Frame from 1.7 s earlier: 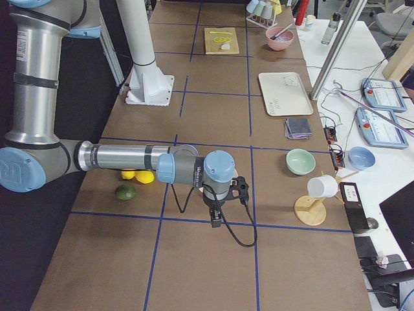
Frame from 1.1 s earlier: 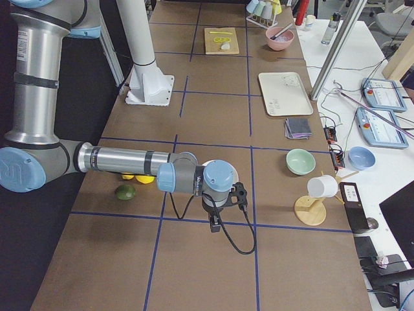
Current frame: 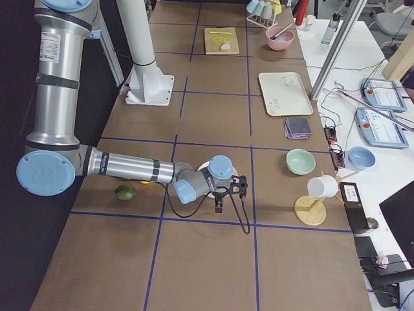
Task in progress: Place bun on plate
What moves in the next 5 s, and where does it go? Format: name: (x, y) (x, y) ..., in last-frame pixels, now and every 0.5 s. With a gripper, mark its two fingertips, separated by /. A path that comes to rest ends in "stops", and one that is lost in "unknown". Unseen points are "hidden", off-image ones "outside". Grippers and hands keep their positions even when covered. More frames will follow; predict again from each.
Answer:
round cream plate: (218, 179) (218, 179) (221, 169) (225, 157) (229, 143) (232, 106) (233, 85) (229, 88) stops
right gripper: (219, 213)/(219, 207) (217, 208)/(217, 203) (220, 195)/(220, 191) (222, 181)/(223, 177) (225, 164)/(226, 161) (229, 121)/(230, 119) (229, 98)/(230, 96) (225, 100)/(226, 98) (225, 109)/(227, 107) (231, 126)/(232, 123) (235, 141)/(237, 137)

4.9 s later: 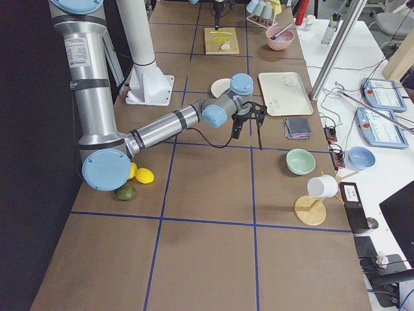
small white bun: (225, 46) (225, 46) (225, 46) (225, 46) (225, 46) (225, 49) (225, 60) (226, 72) (226, 81) (226, 89) (226, 93)
right gripper: (235, 139)/(237, 135) (235, 148)/(236, 145) (234, 158)/(235, 154) (234, 164)/(235, 159) stops
left gripper: (217, 30)/(217, 28) (220, 38)/(220, 35) (224, 45)/(224, 42) (225, 49)/(225, 46) (224, 50)/(224, 47) (224, 52)/(224, 50) (224, 63)/(224, 61) (224, 74)/(224, 72) (225, 83)/(225, 81) (225, 92)/(225, 89) (225, 96)/(225, 93)

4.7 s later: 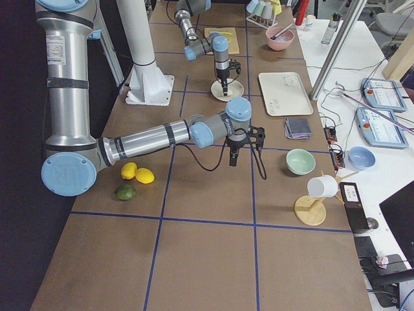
right gripper: (233, 166)/(234, 162) (233, 166)/(234, 162) (232, 175)/(233, 171) (231, 190)/(231, 185) (230, 204)/(230, 199) (227, 217)/(227, 212) (225, 231)/(225, 226) (225, 231)/(225, 225) (226, 228)/(226, 223) (229, 227)/(229, 221) (232, 225)/(232, 220)
left gripper: (225, 96)/(225, 93) (226, 96)/(225, 93) (225, 84)/(224, 80) (222, 63)/(222, 59) (221, 43)/(221, 41) outside outside outside outside outside outside

